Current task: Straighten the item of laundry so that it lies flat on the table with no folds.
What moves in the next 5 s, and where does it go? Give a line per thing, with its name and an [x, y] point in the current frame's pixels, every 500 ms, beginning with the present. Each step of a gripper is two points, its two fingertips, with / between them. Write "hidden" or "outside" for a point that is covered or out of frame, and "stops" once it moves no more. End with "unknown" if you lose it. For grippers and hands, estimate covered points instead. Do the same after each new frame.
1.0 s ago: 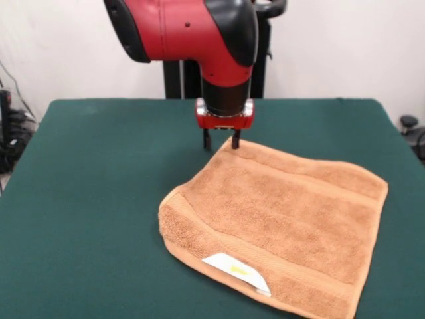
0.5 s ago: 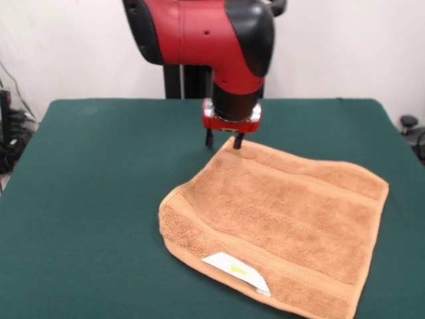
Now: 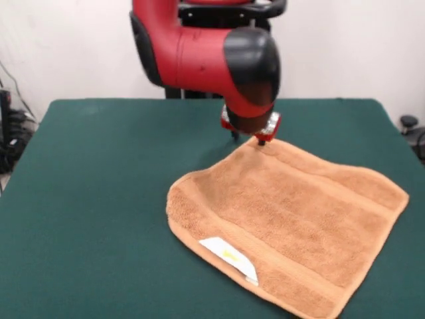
orange towel: [286, 221] [293, 214] [297, 203] [303, 195] [315, 185] [322, 177] [321, 174] [313, 175] stops
robot gripper: [236, 139]/[261, 145] [261, 130]/[280, 141] [282, 124]/[298, 136] [301, 120]/[316, 131] [325, 116]/[342, 127] [339, 113]/[356, 124] [331, 113]/[349, 125] [296, 120]/[320, 133] [258, 122]/[284, 137] [248, 126]/[276, 142] [243, 146]/[270, 160]

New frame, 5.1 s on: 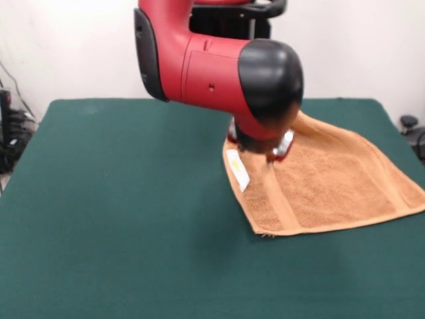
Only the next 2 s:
robot gripper: [242, 150]/[269, 163] [236, 173]/[264, 186] [236, 174]/[263, 187] [237, 175]/[264, 188] [237, 177]/[264, 189]

